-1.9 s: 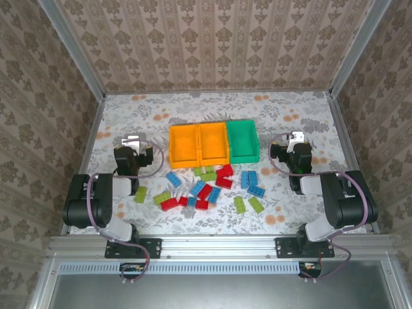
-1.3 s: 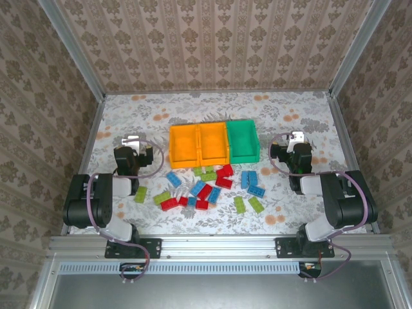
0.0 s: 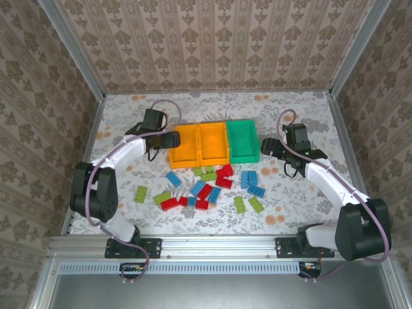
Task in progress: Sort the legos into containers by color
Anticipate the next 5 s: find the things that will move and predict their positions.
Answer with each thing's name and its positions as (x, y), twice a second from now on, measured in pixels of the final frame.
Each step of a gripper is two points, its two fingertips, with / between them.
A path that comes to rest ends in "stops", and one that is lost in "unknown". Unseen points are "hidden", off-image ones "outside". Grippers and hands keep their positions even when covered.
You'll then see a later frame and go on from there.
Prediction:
orange bin: (185, 146) (180, 144) (174, 142) (175, 142) (177, 142) stops
orange bin: (214, 144) (209, 142) (203, 140) (204, 139) (206, 138) stops
green bin: (243, 142) (238, 140) (233, 138) (233, 136) (234, 135) stops
long blue brick: (253, 178) (253, 178) (253, 178) (253, 178) hidden hidden hidden hidden hidden (237, 142) (237, 142)
robot's left gripper: (159, 141)/(175, 140) (169, 146)/(174, 145) (161, 138)/(164, 137) (159, 138)/(165, 136) (162, 140)/(169, 139) (165, 139)/(173, 138) (161, 140)/(175, 138) (155, 145)/(174, 144) (152, 149)/(171, 149) stops
robot's right gripper: (265, 145)/(284, 150) (257, 155)/(277, 158) (246, 172)/(266, 175) (248, 177)/(265, 179) (251, 179)/(264, 180) (253, 179)/(260, 179) (248, 155)/(254, 156) (234, 139)/(241, 139) (229, 136)/(245, 136) (240, 165)/(256, 165) (241, 179)/(251, 180)

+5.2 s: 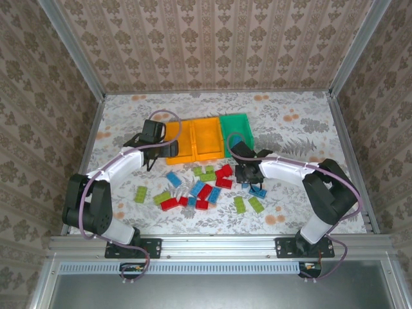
long blue brick: (245, 180) hidden (230, 132) hidden (230, 131) (230, 131) (230, 131) hidden hidden hidden (231, 131)
small lime green brick: (209, 169) (209, 169) (209, 169) (209, 169) hidden hidden hidden hidden (205, 145) stops
robot's left gripper: (153, 148)/(173, 148) (153, 148)/(174, 148) (153, 158)/(174, 157) (159, 170)/(179, 169) (152, 170)/(174, 168) (147, 172)/(168, 169) (147, 172)/(169, 168) (153, 174)/(174, 170) (161, 181)/(181, 178) (166, 180)/(182, 177) (171, 178)/(178, 177)
robot's right gripper: (242, 178)/(249, 178) (239, 143)/(246, 144) (232, 131)/(241, 133) (229, 140)/(245, 141) (202, 165)/(215, 163) (204, 171)/(215, 168) (206, 169)/(213, 167) (205, 141)/(212, 140) (203, 140)/(216, 139) (210, 139)/(228, 137) (243, 140)/(263, 142)

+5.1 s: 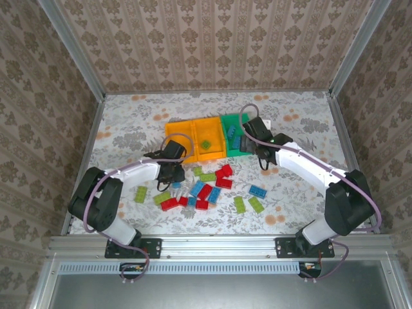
long blue brick: (176, 180) hidden hidden (239, 134) hidden hidden hidden hidden hidden (239, 133) (239, 133)
long blue brick: (257, 191) (257, 191) (257, 191) hidden hidden hidden hidden hidden (241, 142) stops
robot's left gripper: (173, 178)/(179, 177) (196, 133)/(202, 133) (228, 117)/(234, 118) (234, 124)/(243, 126) (220, 130)/(237, 134) (198, 147)/(216, 152) (190, 167)/(209, 173) (185, 173)/(203, 173) (188, 171)/(204, 170) (194, 171)/(200, 170) (199, 157)/(205, 157)
robot's right gripper: (247, 143)/(266, 145) (258, 172)/(277, 178) (250, 183)/(271, 193) (249, 190)/(268, 198) (247, 181)/(261, 186) (239, 141)/(253, 146) (232, 131)/(248, 137) (232, 131)/(248, 138) (238, 143)/(256, 148) (252, 163)/(271, 168) (253, 187)/(275, 198)

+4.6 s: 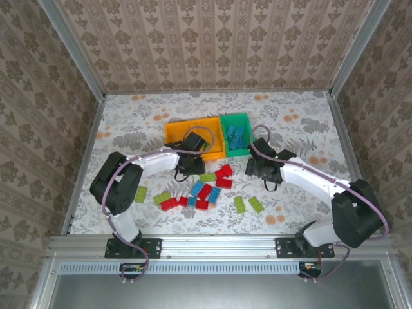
long lime green brick: (256, 205) (256, 205) (256, 205) (256, 205) (256, 205) (256, 205) (237, 180) (218, 155) (206, 139) stops
robot's left gripper: (194, 171)/(200, 170) (200, 151)/(206, 151) (200, 136)/(206, 136) (199, 136)/(214, 137) (195, 138)/(210, 140) (187, 144)/(203, 146) (179, 147)/(196, 149) (172, 156)/(189, 158) (167, 167)/(184, 168) (161, 185)/(180, 183) (156, 205)/(174, 198)
robot's right gripper: (252, 170)/(272, 175) (253, 188)/(274, 201) (250, 194)/(267, 211) (250, 197)/(266, 213) (252, 200)/(265, 213) (252, 200)/(263, 210) (228, 155)/(239, 164) (207, 129)/(218, 138) (198, 126)/(216, 136) (202, 137)/(222, 142) (208, 144)/(228, 147)

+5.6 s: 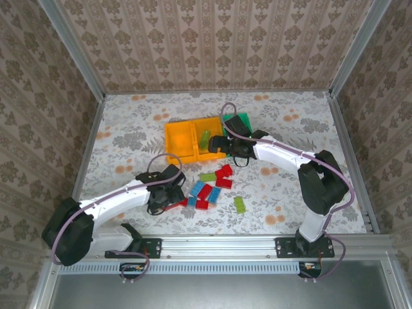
long red brick: (170, 204) (173, 203) (174, 202) (173, 193) (170, 169) (170, 145) (175, 135) (180, 142) stops
rounded red brick: (228, 170) (228, 170) (228, 170) (228, 170) hidden hidden hidden hidden hidden (180, 151) (179, 151)
robot's left gripper: (159, 206)/(177, 198) (163, 205)/(178, 197) (166, 203)/(179, 197) (164, 198)/(177, 192) (160, 171)/(172, 165) (162, 145)/(174, 140) (168, 135)/(179, 131) (165, 136)/(184, 129) (131, 159)/(151, 147) (128, 197)/(149, 184) (131, 203)/(150, 192)
robot's right gripper: (213, 147)/(233, 150) (215, 147)/(235, 151) (221, 163)/(239, 162) (223, 168)/(238, 165) (224, 172)/(237, 169) (225, 170)/(235, 168) (225, 165)/(232, 164) (194, 141)/(200, 142) (180, 141)/(187, 142) (175, 139)/(188, 143) (181, 140)/(196, 143)

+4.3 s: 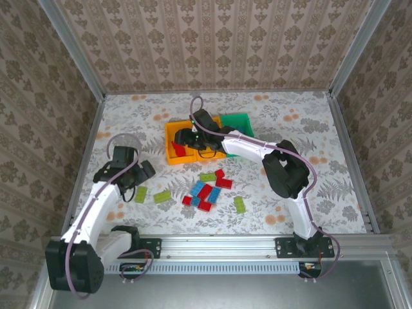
long lime green brick: (140, 194) hidden hidden hidden hidden hidden (209, 125) (210, 131) (210, 138) stops
robot's left gripper: (127, 184)/(148, 171) (129, 206)/(149, 194) (133, 201)/(148, 192) (136, 202)/(149, 194) (140, 198)/(146, 194) (160, 156)/(167, 153) (208, 130)/(214, 129) (208, 136)/(219, 135) (201, 130)/(220, 127) (186, 133)/(206, 129) (166, 144)/(186, 138)
robot's right gripper: (177, 140)/(188, 143) (178, 140)/(192, 144) (191, 140)/(206, 144) (215, 131)/(230, 136) (219, 133)/(235, 139) (240, 140)/(256, 147) (245, 163)/(261, 170) (237, 179)/(255, 182) (230, 204)/(246, 202) (238, 206)/(247, 205) (221, 170)/(227, 170)

